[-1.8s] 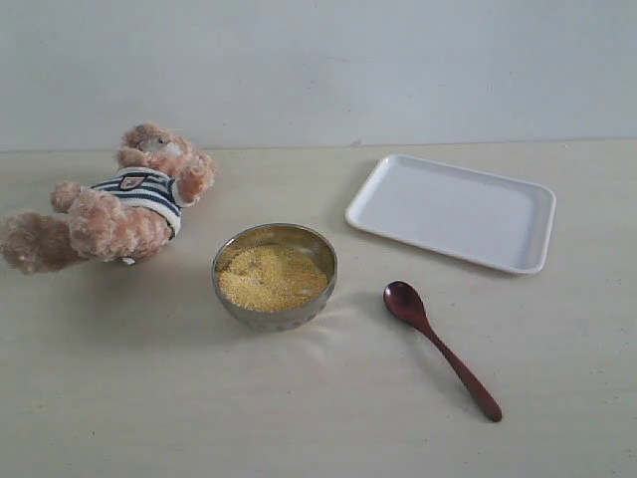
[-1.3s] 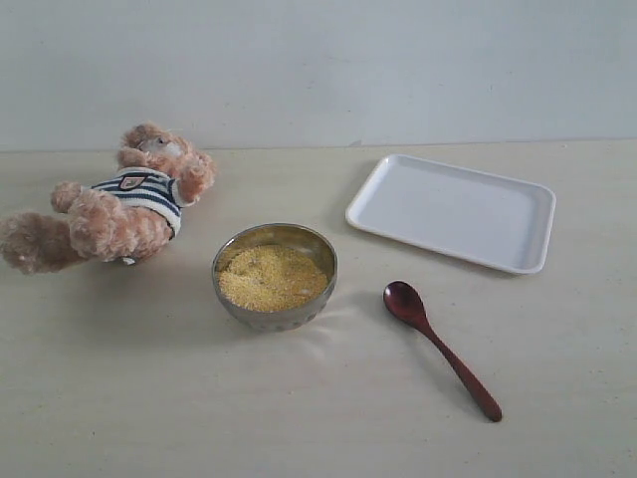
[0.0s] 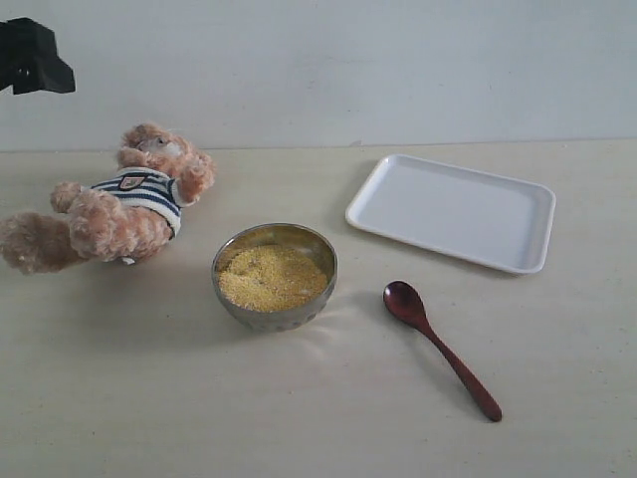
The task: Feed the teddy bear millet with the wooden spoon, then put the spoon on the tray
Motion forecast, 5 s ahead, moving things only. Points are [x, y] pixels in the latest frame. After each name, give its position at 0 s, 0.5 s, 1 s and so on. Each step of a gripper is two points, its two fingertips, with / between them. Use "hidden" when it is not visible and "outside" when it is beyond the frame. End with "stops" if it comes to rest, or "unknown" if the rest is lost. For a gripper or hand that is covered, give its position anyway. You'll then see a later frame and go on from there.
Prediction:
teddy bear in striped sweater: [115, 204] [115, 204] [115, 204] [116, 205] [117, 206] [117, 210] [99, 201] [72, 210] [73, 293] [74, 330] [71, 333]
robot's left gripper: [10, 98]/[86, 80] [55, 160]/[138, 164] [93, 178]/[167, 177] [104, 194]/[175, 192] [112, 216]/[181, 213] [130, 232]/[173, 228] [116, 180]/[121, 180] [57, 191]/[62, 192] [58, 311]/[63, 311] [58, 322]/[63, 323] [57, 317]/[67, 318]

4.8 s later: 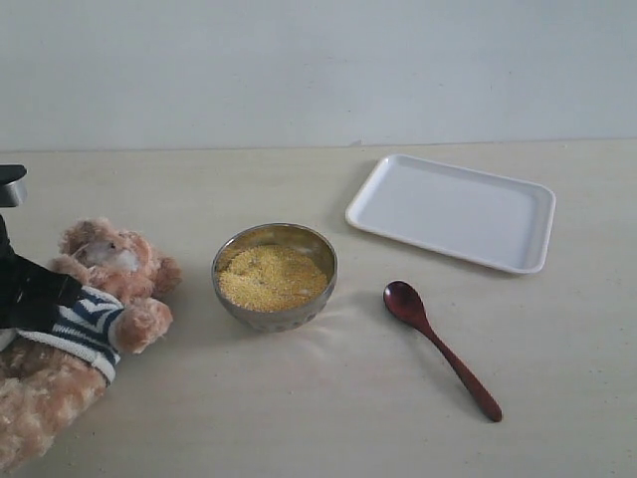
robot's left gripper: [59, 322]/[64, 322] [23, 314]/[104, 317] [3, 304]/[83, 306] outside/[18, 317] outside/[30, 297] [32, 270]/[100, 256] outside/[54, 280] [6, 326]/[67, 281] outside/[12, 312] outside/[14, 290] outside/[54, 309]

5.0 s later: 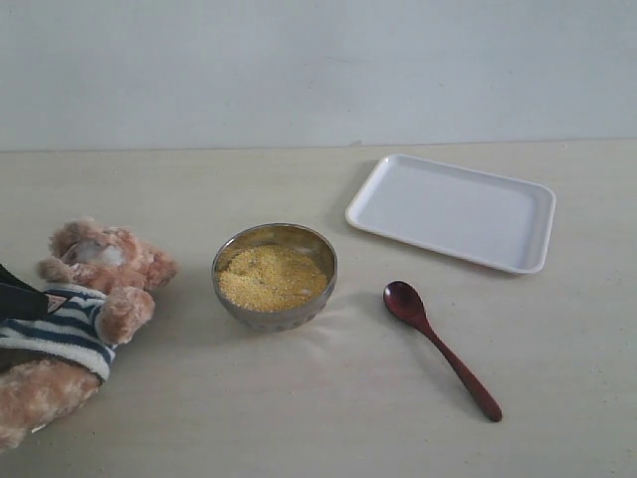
teddy bear in striped sweater: [65, 329] [72, 330] [80, 330] [66, 298] [46, 257] [44, 268] [46, 293] stops
robot's left gripper: outside/[54, 309] [11, 377]/[74, 338] [58, 381]/[116, 350] [57, 349]/[84, 328] [14, 287]/[38, 263] outside/[27, 345] [1, 353]/[31, 338] stops
robot's right gripper: outside outside outside outside outside outside outside outside outside outside [462, 311]/[529, 266]

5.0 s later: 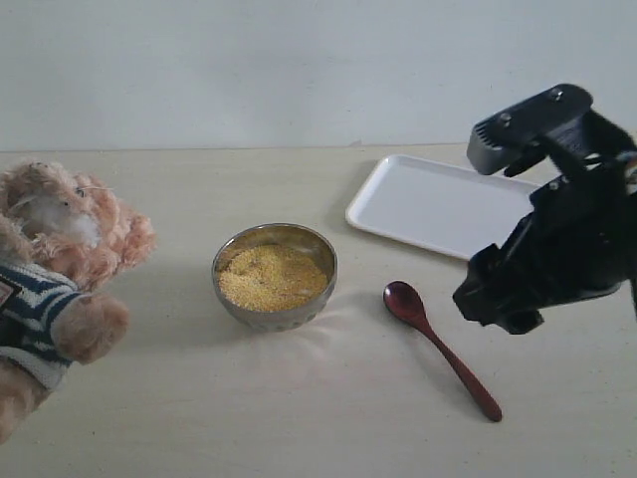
dark wooden spoon: [439, 346] [439, 346] [439, 346] [441, 333] [447, 302] [428, 208] [343, 231] [328, 257] [330, 274] [342, 280] [328, 272]
robot's right gripper: [462, 311]/[529, 266] [437, 357]/[496, 318] [428, 370]/[484, 332] [431, 386]/[481, 353] [466, 378]/[478, 370] [460, 233]/[468, 217] [380, 241]/[380, 224] [373, 262]/[370, 247] [371, 288]/[371, 273] [382, 302]/[384, 286] [368, 315]/[373, 300]

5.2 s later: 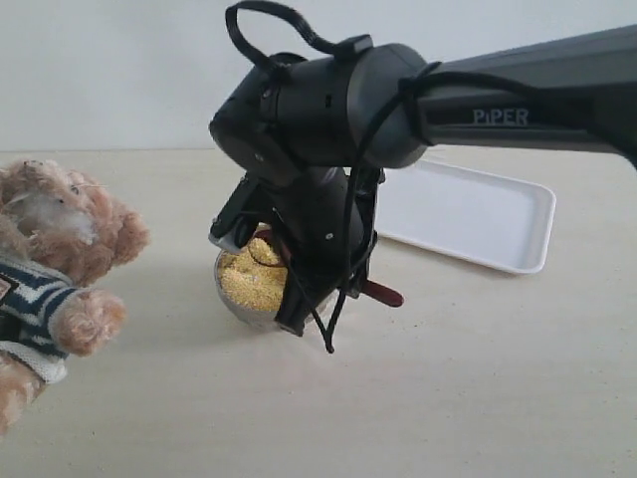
dark wooden spoon: [320, 267] [305, 252] [302, 254] [272, 239] [234, 230] [189, 221] [140, 205] [97, 195] [84, 208] [104, 217] [111, 218]
robot's right gripper: [351, 294]/[357, 280] [329, 282]/[338, 271] [325, 285]/[335, 274] [303, 266]/[314, 255] [262, 276]/[273, 263] [235, 277]/[247, 262] [165, 239]/[180, 223] [151, 257]/[165, 241] [123, 264]/[137, 247] [168, 254]/[177, 237] [168, 236]/[172, 217]

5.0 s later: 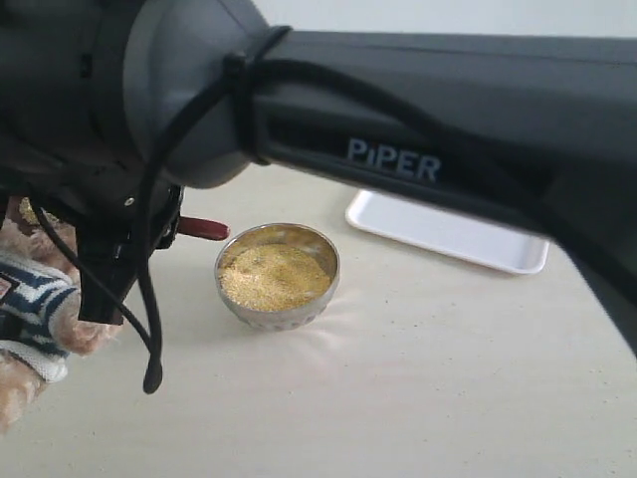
dark wooden spoon: [111, 218] hidden hidden hidden [108, 185] hidden [243, 111] [330, 237] hidden hidden hidden
robot's right gripper: [168, 236]/[172, 217] [143, 208]/[144, 188] [153, 206]/[153, 187] [150, 183]/[150, 164] [165, 206]/[163, 186] [158, 140]/[162, 118] [331, 172]/[338, 155] [371, 255]/[371, 240] [372, 243]/[370, 227] [367, 261]/[364, 246] [357, 289]/[356, 274]

